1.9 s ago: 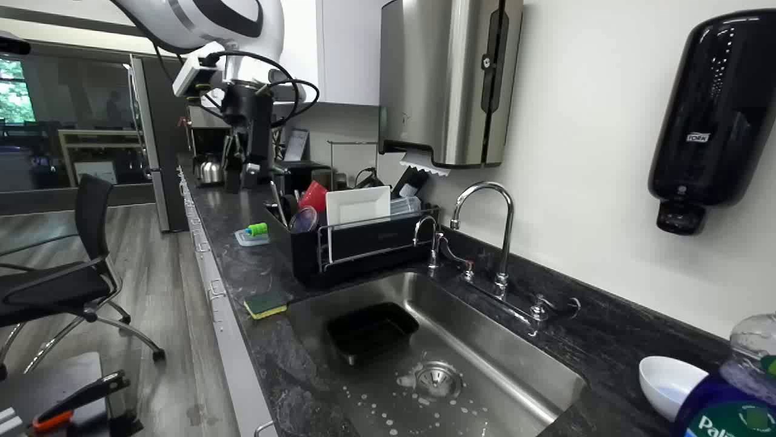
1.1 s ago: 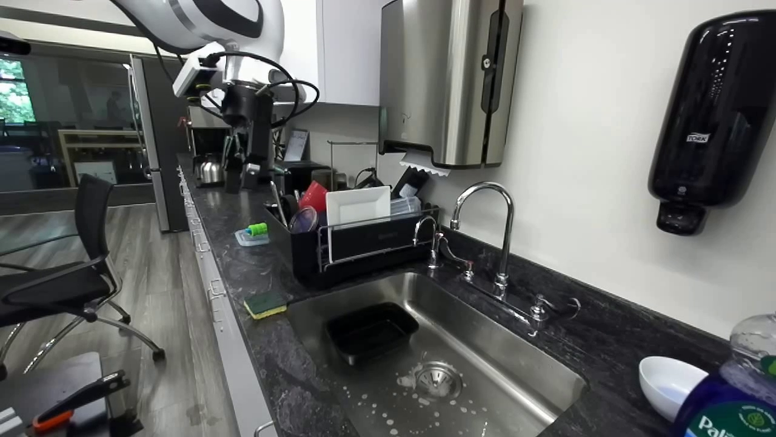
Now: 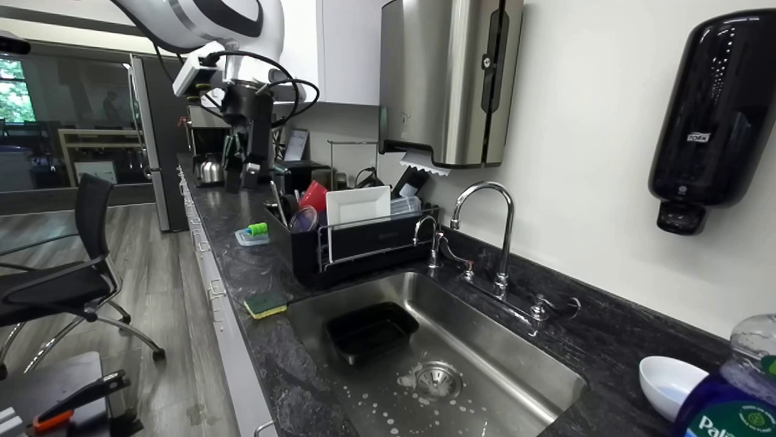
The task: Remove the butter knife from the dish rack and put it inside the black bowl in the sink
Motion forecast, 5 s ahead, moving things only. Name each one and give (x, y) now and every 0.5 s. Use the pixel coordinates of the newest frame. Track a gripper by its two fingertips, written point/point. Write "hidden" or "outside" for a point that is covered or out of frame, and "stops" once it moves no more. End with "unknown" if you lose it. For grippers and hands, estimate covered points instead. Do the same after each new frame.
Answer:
gripper: (252, 189)/(234, 193) (252, 189)/(234, 193) (252, 189)/(234, 193) (252, 189)/(234, 193) (252, 189)/(234, 193) (252, 189)/(234, 193) (253, 193)/(234, 192) (268, 201)/(241, 192) stops

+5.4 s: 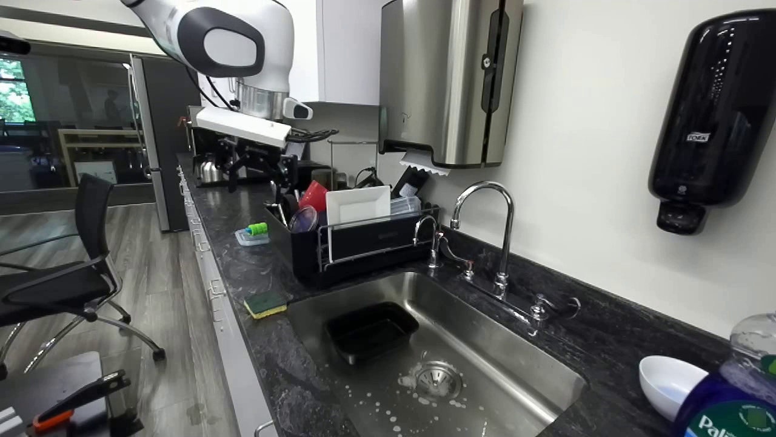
silver butter knife: (283, 214) (283, 214) (283, 214) (283, 214) (283, 214) (283, 214) (285, 214) (288, 213) (290, 205) (292, 192) (297, 187)
gripper: (278, 202)/(235, 193) (284, 206)/(243, 202) (282, 195)/(244, 196) (289, 191)/(253, 197) (292, 193)/(259, 199) (289, 194)/(263, 199) (283, 195)/(275, 196) (281, 194)/(277, 195) (284, 176)/(280, 177) (284, 158)/(280, 159) (290, 152)/(285, 152)

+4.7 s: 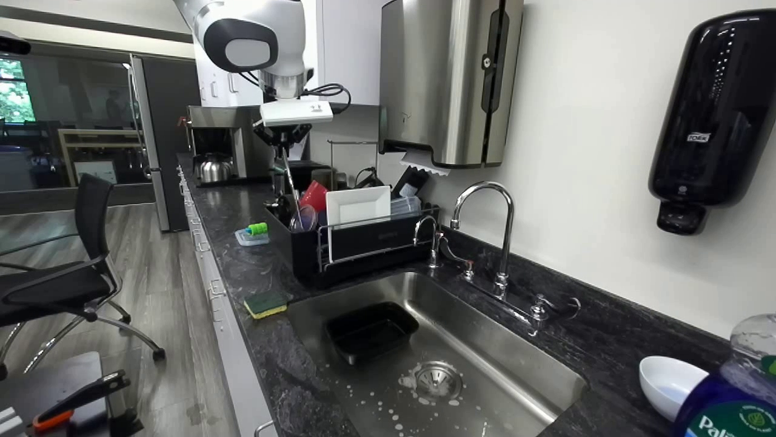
silver butter knife: (292, 187) (306, 188) (325, 198) (341, 221) (353, 250) (362, 272) (364, 282) (359, 283) (359, 284) (362, 288) (365, 292)
gripper: (286, 155)/(281, 155) (297, 152)/(292, 153) (320, 165)/(316, 166) (338, 186)/(333, 187) (350, 212)/(344, 213) (366, 235)/(361, 236) (372, 242)/(366, 243) (369, 242)/(364, 242) (373, 247)/(369, 247) (383, 253)/(379, 252) (388, 261)/(384, 260)

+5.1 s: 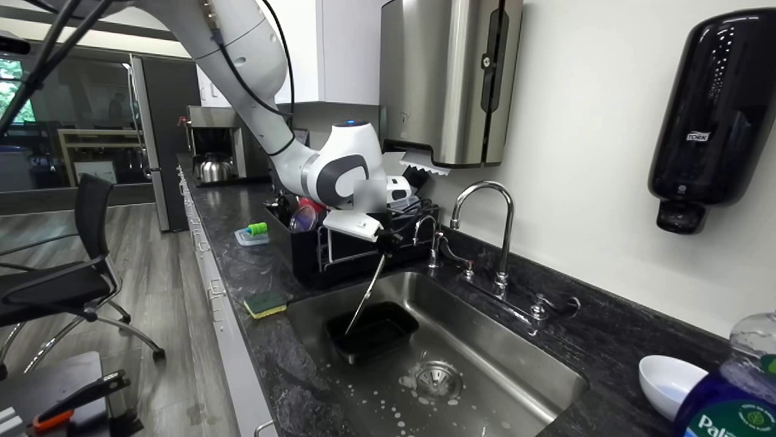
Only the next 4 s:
silver butter knife: (366, 293) (365, 300) (363, 305) (364, 308) (373, 316) (381, 330) stops
gripper: (389, 262)/(385, 261) (389, 271)/(386, 269) (390, 277)/(387, 276) (389, 279)/(386, 277) (392, 282)/(384, 277) (400, 283)/(379, 270) (395, 271)/(370, 257) (382, 244)/(355, 232) (379, 247)/(348, 235)

